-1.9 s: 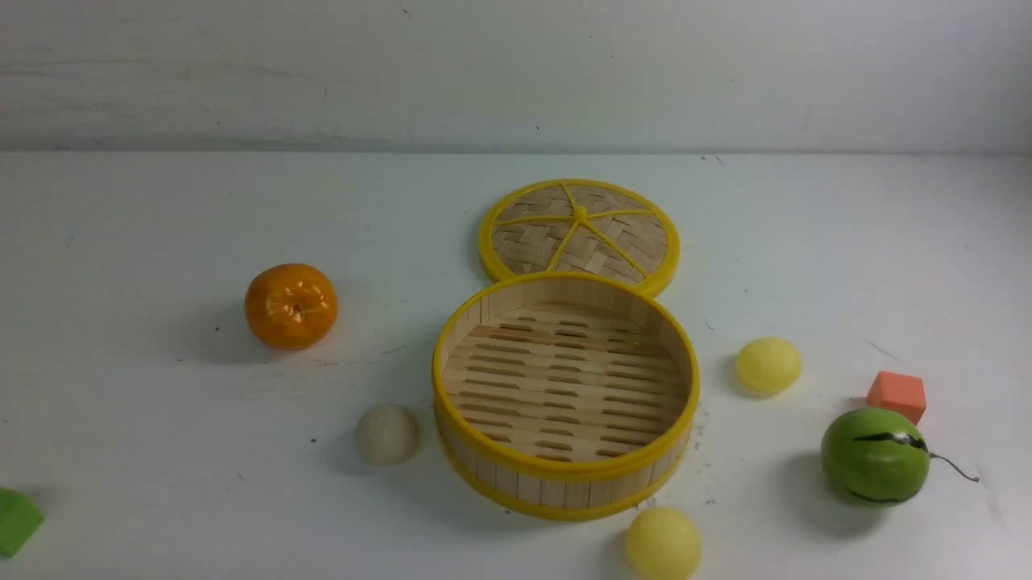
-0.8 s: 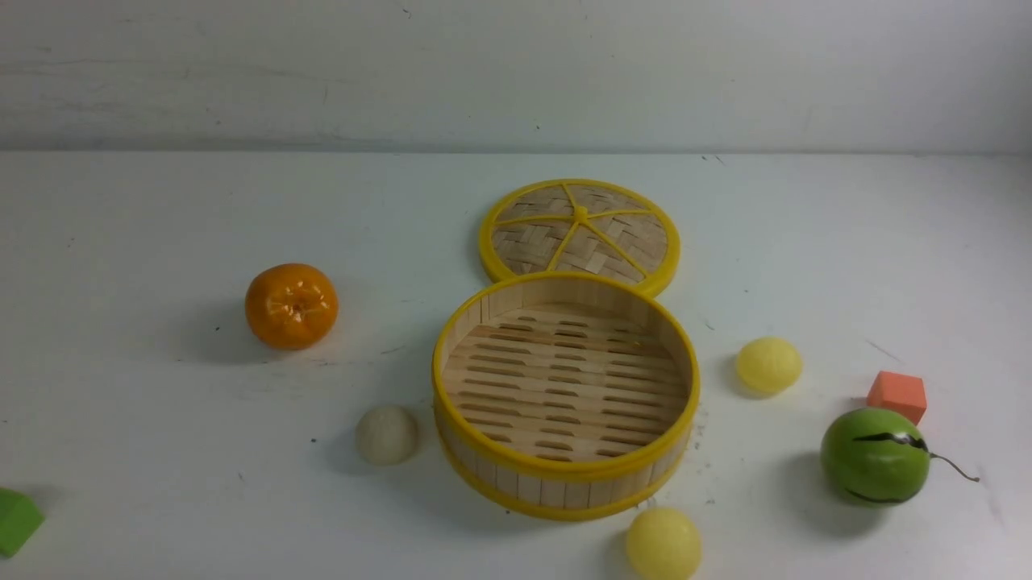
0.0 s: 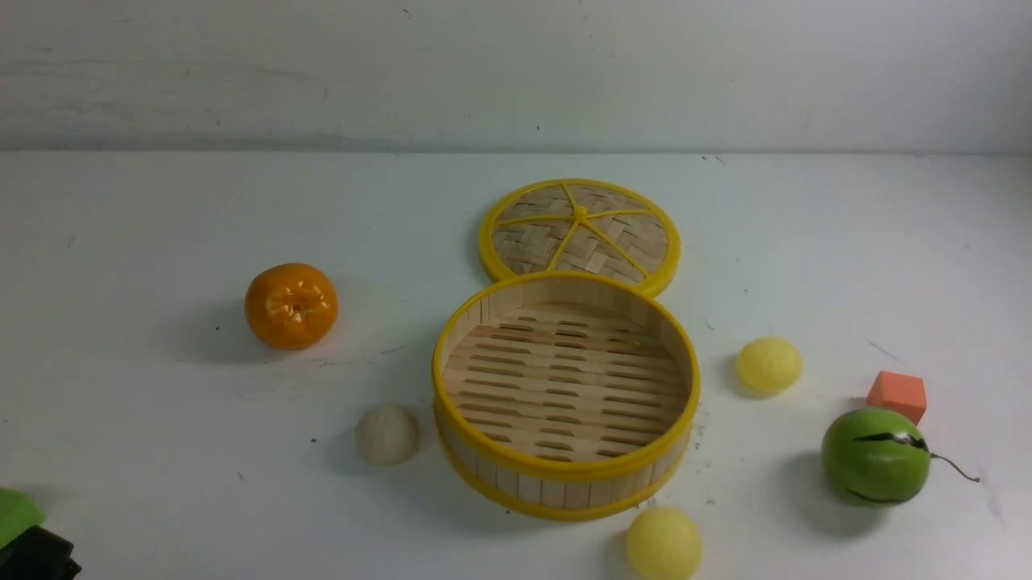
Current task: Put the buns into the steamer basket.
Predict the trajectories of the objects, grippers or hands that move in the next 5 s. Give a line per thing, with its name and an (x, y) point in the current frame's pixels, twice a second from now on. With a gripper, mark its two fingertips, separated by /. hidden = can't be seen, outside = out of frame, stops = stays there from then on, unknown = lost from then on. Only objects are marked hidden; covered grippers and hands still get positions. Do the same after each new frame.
white bun: (387, 433) (387, 433) (387, 433) (387, 433) (387, 433) (387, 434) (387, 438) (385, 437) (460, 292) (485, 318) (498, 329)
robot's left gripper: (22, 569)/(24, 548) (179, 569)/(179, 569) (318, 498)/(318, 498) (393, 419)/(402, 421) (388, 408)/(422, 418) (380, 395)/(410, 401) (382, 421)/(411, 428) (397, 423)/(397, 423) (457, 266)/(458, 266) (504, 313)/(505, 314) (490, 302)/(544, 315)

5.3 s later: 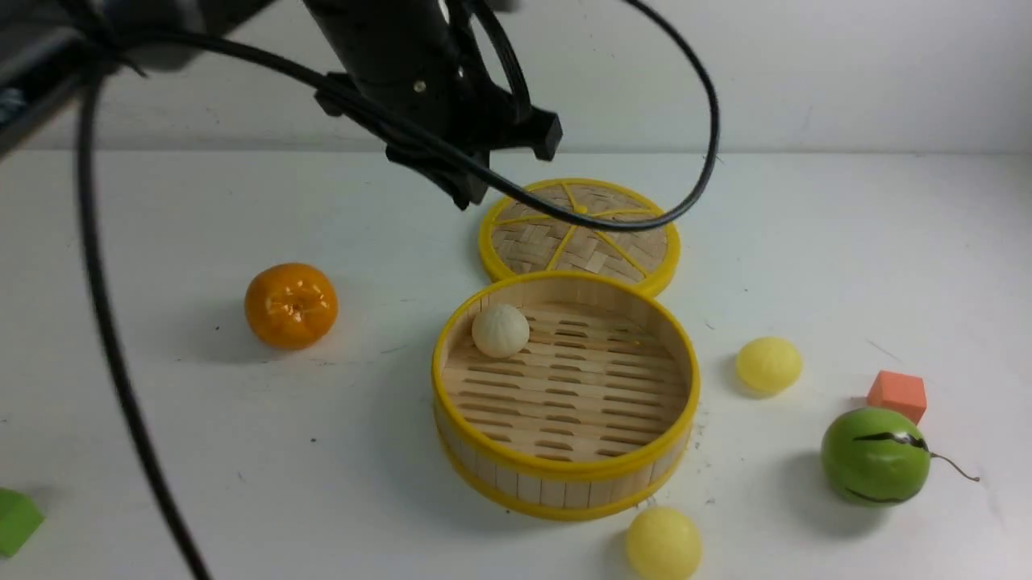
yellow bun: (663, 545) (663, 545) (663, 545) (663, 545) (663, 545) (663, 545) (663, 545) (664, 545) (671, 543) (683, 483) (621, 363)
robot's left gripper: (486, 175)/(491, 176) (390, 386)/(390, 386) (179, 561)/(179, 561) outside outside stops
robot's right gripper: outside outside outside outside outside (824, 552)/(855, 547) (660, 536)/(708, 521) (647, 532)/(695, 520) (657, 538)/(679, 533) (689, 485)/(692, 484) (591, 342)/(594, 341)

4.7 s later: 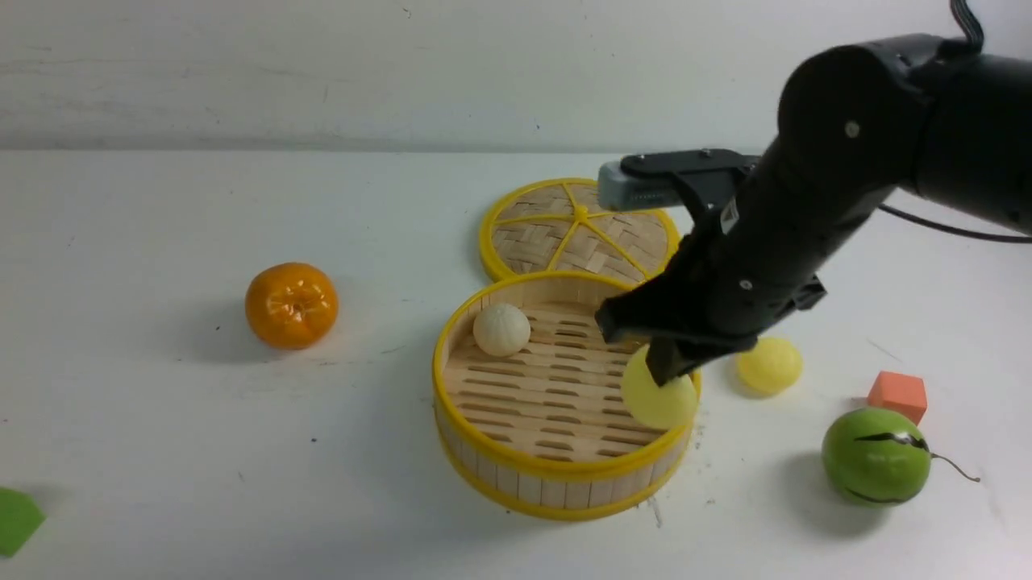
yellow bun: (660, 388) (595, 346) stops
yellow bun: (769, 366) (769, 366) (769, 366) (769, 366) (769, 366) (785, 341) (801, 316) (616, 383) (589, 417) stops
robot's right gripper: (650, 373)/(654, 372) (590, 334)/(596, 333) (595, 330)/(645, 318) (798, 358)/(832, 357) (753, 348)/(789, 348) (755, 353)/(777, 352) (793, 303)/(796, 303) (610, 362)/(613, 361) (580, 399)/(589, 398) (561, 380)/(607, 371) (837, 348)/(843, 347)

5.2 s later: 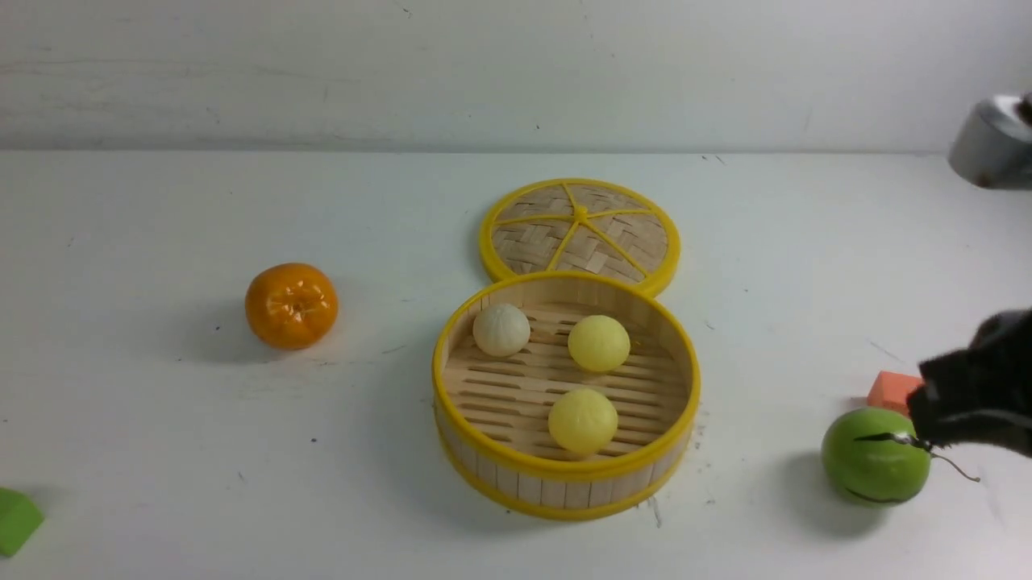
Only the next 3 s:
robot's right gripper: (912, 407)/(912, 407) outside outside outside stops

